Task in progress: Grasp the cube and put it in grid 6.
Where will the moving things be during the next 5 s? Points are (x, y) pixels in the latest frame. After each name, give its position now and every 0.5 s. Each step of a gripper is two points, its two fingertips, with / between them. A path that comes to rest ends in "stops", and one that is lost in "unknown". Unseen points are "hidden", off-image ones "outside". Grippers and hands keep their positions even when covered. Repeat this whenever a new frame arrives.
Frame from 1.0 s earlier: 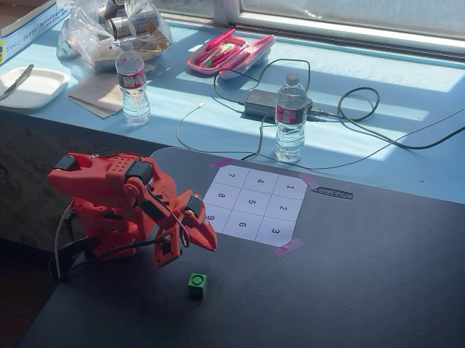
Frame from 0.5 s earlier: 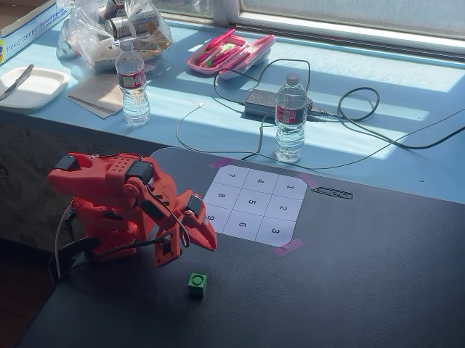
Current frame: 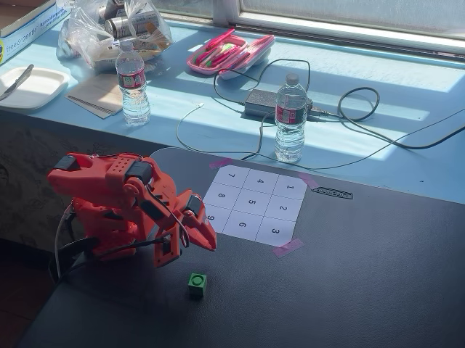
gripper: (210, 253)/(210, 253) (210, 253)/(210, 253) (209, 254)/(209, 254) (197, 257)/(206, 257) (190, 262)/(205, 268) (186, 273)/(206, 284) (185, 276)/(204, 289) (184, 281)/(198, 291) (184, 281)/(192, 286) (222, 241)/(232, 244) (241, 205)/(251, 205)

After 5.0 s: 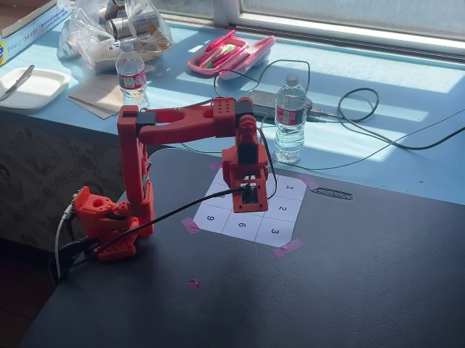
gripper: (241, 205)/(251, 205) (243, 213)/(252, 213) (237, 214)/(248, 215) (233, 217)/(254, 219) (239, 209)/(259, 208) (222, 237)/(223, 237) (213, 257)/(213, 257) (205, 257)/(205, 257) (202, 256)/(202, 256) (204, 254)/(204, 254) (207, 252)/(207, 252)

